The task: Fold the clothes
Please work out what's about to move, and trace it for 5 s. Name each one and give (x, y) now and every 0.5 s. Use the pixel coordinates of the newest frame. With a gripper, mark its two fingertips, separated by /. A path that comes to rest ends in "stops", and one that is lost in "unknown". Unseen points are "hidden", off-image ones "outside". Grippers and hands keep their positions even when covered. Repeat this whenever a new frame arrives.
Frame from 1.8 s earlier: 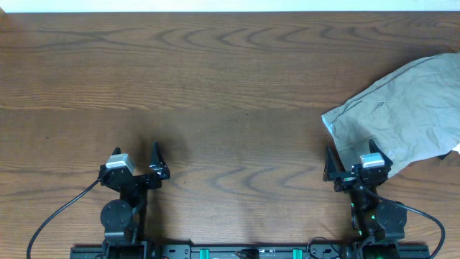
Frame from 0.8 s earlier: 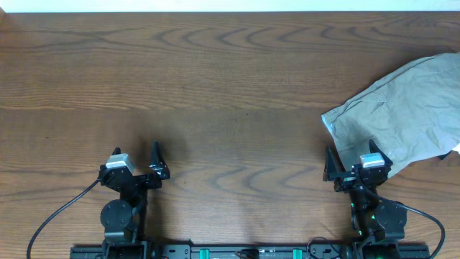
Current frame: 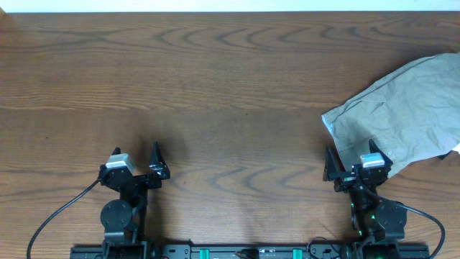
robot's left gripper: (121, 149)/(156, 143) (121, 149)/(156, 143) (124, 149)/(157, 142) (147, 140)/(176, 144) (140, 141)/(171, 135) (135, 157)/(165, 144) (133, 154)/(164, 147) (140, 156)/(170, 151) stops
robot's right gripper: (327, 148)/(367, 142) (327, 148)/(367, 142) (327, 148)/(367, 142) (327, 148)/(367, 141) (327, 148)/(367, 142) (327, 148)/(367, 142) (324, 147)/(361, 142) (328, 151)/(369, 141) (354, 143)/(394, 151) (384, 156)/(414, 179) (386, 163)/(410, 192)

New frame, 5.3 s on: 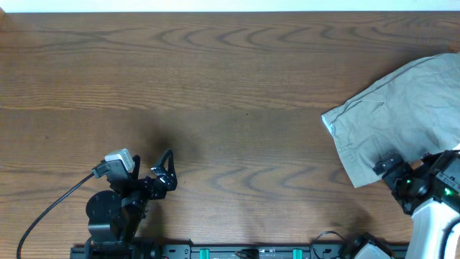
grey-green shorts: (407, 115) (407, 115) (407, 115) (406, 115) (405, 108) (401, 99) (379, 97) (346, 99) (309, 102) (267, 109) (262, 113)
robot's right gripper: (379, 163)/(400, 192) (369, 160)/(386, 188) (365, 161)/(378, 180) (365, 167)/(369, 175) (358, 147)/(358, 147) (348, 112)/(348, 112) (294, 112)/(294, 112) (241, 110)/(241, 110) (205, 108)/(205, 108) (177, 112)/(186, 113) (174, 126)/(192, 125)

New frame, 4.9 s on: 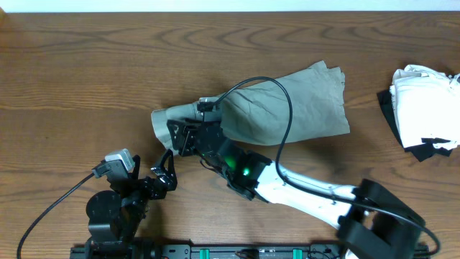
grey-green shorts: (263, 112) (259, 121) (257, 127) (257, 127) (257, 127) (258, 125) (248, 129) (240, 130) (234, 130) (227, 131) (227, 131)
robot's left gripper: (140, 157)/(171, 151) (140, 157)/(171, 152) (150, 165)/(173, 154) (174, 197)/(186, 171) (178, 189)/(187, 160) (181, 175)/(186, 160) (165, 163)/(165, 161) (146, 162)/(147, 160) (139, 165)/(140, 161) (138, 167)/(139, 162) (138, 169)/(140, 163)
robot's right gripper: (170, 122)/(185, 122) (232, 124)/(269, 123) (293, 138)/(330, 148) (298, 136)/(334, 148) (299, 137)/(335, 150) (304, 140)/(341, 152) (307, 139)/(345, 151) (311, 149)/(345, 164) (304, 135)/(335, 148) (296, 142)/(326, 154) (297, 139)/(321, 151)

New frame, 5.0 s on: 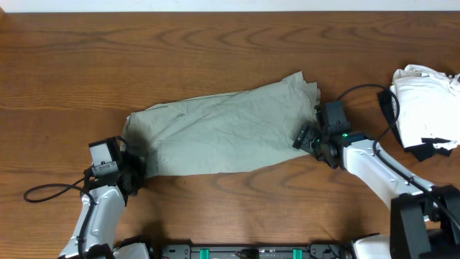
grey-green shorts: (227, 131) (227, 132) (236, 140) (244, 148) (244, 153) (241, 156) (241, 156) (239, 155) (227, 152) (214, 148) (213, 148)
robot's left gripper: (138, 169)/(140, 163) (139, 167)/(139, 166) (153, 175)/(153, 175) (150, 174)/(150, 173) (138, 168)/(141, 161) (121, 169)/(134, 143) (172, 141)/(177, 137) (181, 149)/(182, 148) (170, 141)/(171, 139) (140, 136)/(144, 129) (131, 147)/(150, 121)
robot's right gripper: (297, 139)/(321, 151) (308, 143)/(308, 143) (323, 151)/(323, 151) (343, 177)/(343, 177) (346, 179)/(352, 185) (336, 152)/(363, 174) (305, 139)/(306, 139) (297, 148)/(298, 149) (307, 142)/(308, 142) (319, 127)/(321, 128) (304, 117)/(332, 129)

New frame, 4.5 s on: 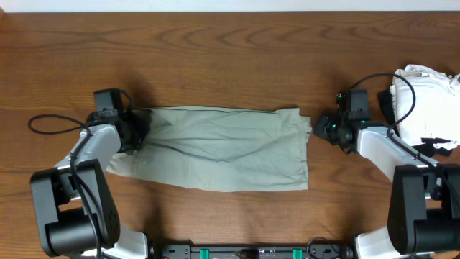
grey-green shorts: (214, 148) (213, 148) (211, 148) (211, 148) (206, 150) (227, 146) (249, 142) (250, 138) (230, 134) (216, 134) (205, 137)
robot's left gripper: (140, 136)/(144, 129) (131, 147)/(150, 121) (130, 158)/(152, 132) (130, 158)/(152, 132) (130, 160)/(153, 134) stops
robot's right gripper: (319, 127)/(321, 128) (304, 117)/(332, 129) (292, 145)/(319, 154) (282, 143)/(304, 152) (280, 156)/(284, 157) (309, 152)/(309, 152) (358, 132)/(358, 132) (314, 120)/(314, 120) (268, 104)/(268, 104) (234, 115)/(234, 115) (212, 129)/(212, 129)

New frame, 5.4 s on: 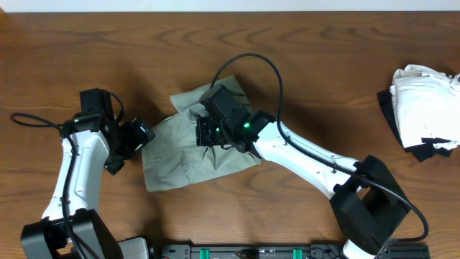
grey-green shorts: (201, 138) (201, 138) (206, 138) (210, 139) stops
robot's left gripper: (124, 161)/(150, 138) (121, 165)/(146, 140) (118, 166)/(142, 141) (117, 167)/(142, 142) stops
robot's right gripper: (198, 134)/(198, 134) (197, 136)/(197, 136) (191, 141)/(191, 141) (220, 127)/(220, 127) (249, 118)/(249, 118) (229, 130)/(243, 129) (229, 107)/(246, 105) (243, 84)/(243, 84) (231, 109)/(231, 109) (246, 100)/(246, 100) (266, 123)/(266, 123)

